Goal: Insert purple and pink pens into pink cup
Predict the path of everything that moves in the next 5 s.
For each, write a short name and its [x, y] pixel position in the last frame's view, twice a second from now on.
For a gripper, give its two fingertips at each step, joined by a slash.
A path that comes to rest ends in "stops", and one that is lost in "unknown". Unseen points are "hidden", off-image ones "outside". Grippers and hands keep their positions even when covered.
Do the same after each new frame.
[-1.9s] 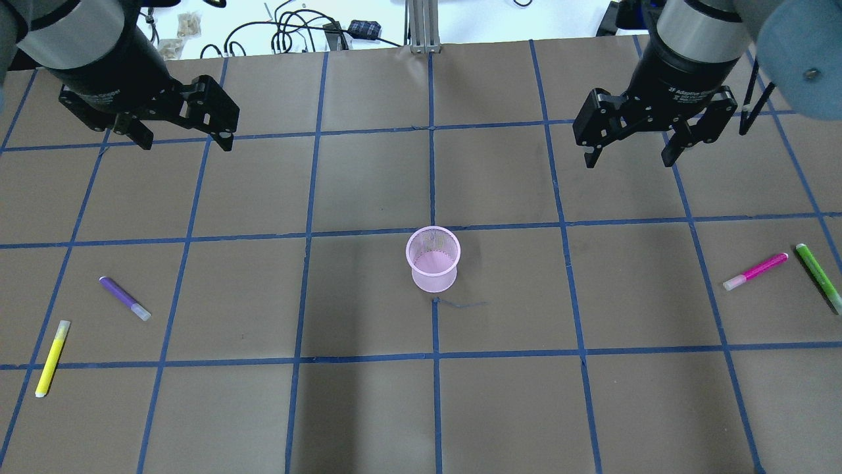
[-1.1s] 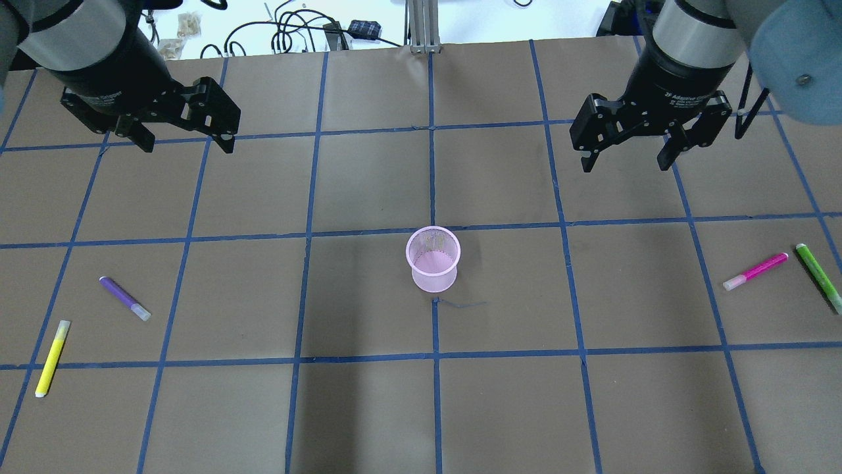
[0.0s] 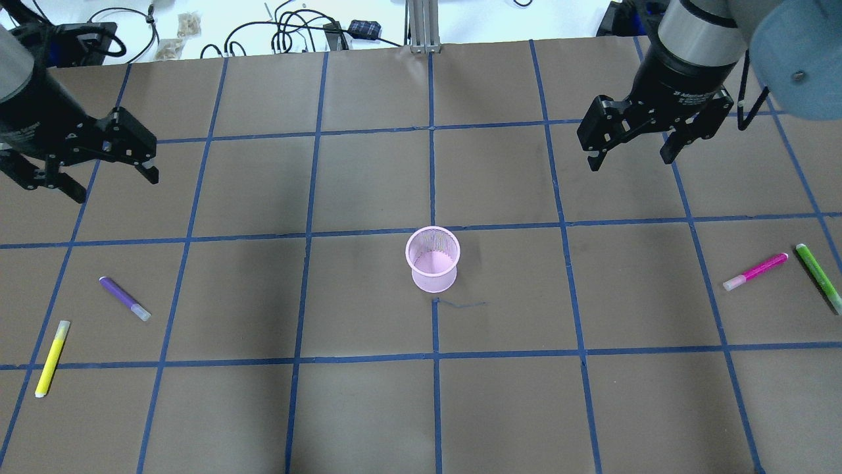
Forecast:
purple pen: [125, 298] [125, 298] [125, 298] [125, 298] [125, 298] [125, 298] [126, 297] [130, 295] [130, 295] [138, 288] [146, 280]
pink pen: [755, 271] [755, 271] [755, 271] [755, 271] [755, 271] [755, 271] [755, 270] [755, 268] [772, 249] [742, 181] [633, 169]
robot's left gripper: [89, 197]/[157, 179] [68, 249]/[122, 222] [77, 269]/[123, 242] [80, 291]/[121, 262] [91, 298]/[130, 271] [98, 296]/[129, 275] [116, 284]/[123, 279] [119, 278]/[126, 272] [118, 275]/[126, 270] [126, 269]/[134, 263] [133, 257]/[141, 251]
robot's right gripper: [596, 165]/[663, 158] [701, 163]/[746, 137] [788, 187]/[795, 145] [805, 228]/[792, 181] [799, 259]/[779, 214] [796, 270]/[774, 227] [791, 272]/[771, 236] [784, 266]/[778, 255] [808, 244]/[803, 235] [796, 163]/[790, 155] [676, 152]/[671, 143]

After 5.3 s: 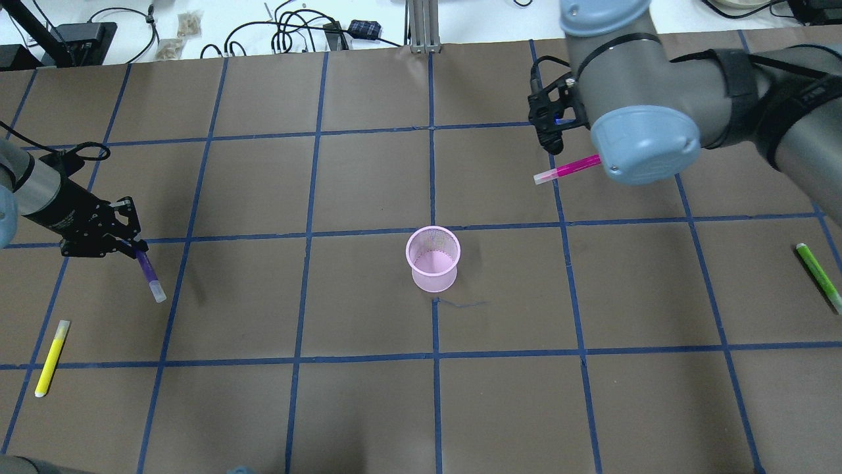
purple pen: [150, 275] [152, 274] [159, 271] [169, 264] [177, 260] [182, 257] [189, 250] [230, 232] [304, 206] hidden hidden
pink pen: [572, 167] [508, 199] hidden hidden hidden hidden [443, 255] stops
robot's left gripper: [138, 254]/[146, 249] [141, 252]/[149, 247] [148, 249]/[155, 244] [159, 244]/[166, 238] [166, 241]/[173, 235] [172, 236]/[179, 230] [173, 232]/[180, 226] [216, 209]/[224, 203] [283, 177]/[293, 171] [349, 174]/[358, 168] [373, 184]/[382, 177]
robot's right gripper: [615, 160]/[612, 151] [550, 189]/[547, 180] [518, 212]/[515, 202] [503, 229]/[500, 220] [490, 236]/[488, 226] [484, 241]/[481, 229] [486, 240]/[478, 194] [554, 187]/[577, 135] [597, 147]/[659, 125] [602, 142]/[673, 145] [623, 127]/[695, 136]

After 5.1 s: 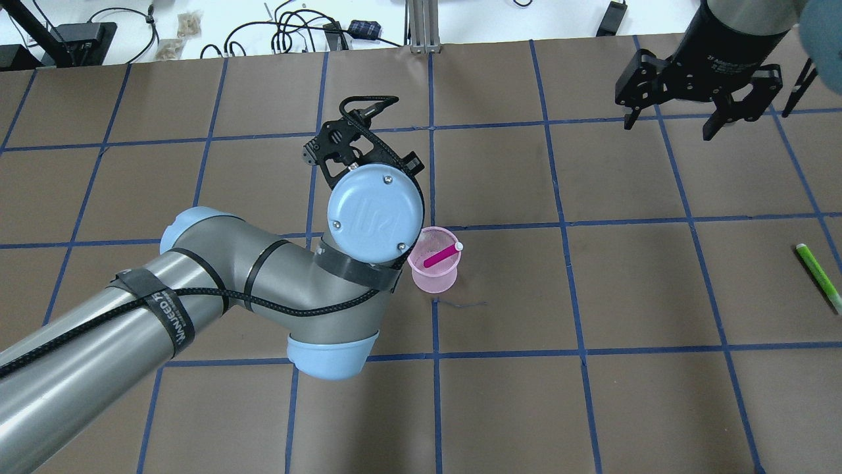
robot's left gripper: [375, 186]/[384, 179] [388, 192]/[397, 185] [393, 201]/[402, 195] [398, 210]/[406, 204] [399, 213]/[407, 207] [394, 219]/[408, 209] [379, 226]/[416, 199] [344, 182]/[391, 154] [281, 151]/[337, 137] [223, 156]/[283, 148] [189, 169]/[253, 169]
robot's right gripper: [629, 124]/[702, 134] [636, 123]/[709, 136] [629, 140]/[703, 157] [610, 155]/[684, 171] [602, 149]/[676, 164] [600, 152]/[673, 167] stops

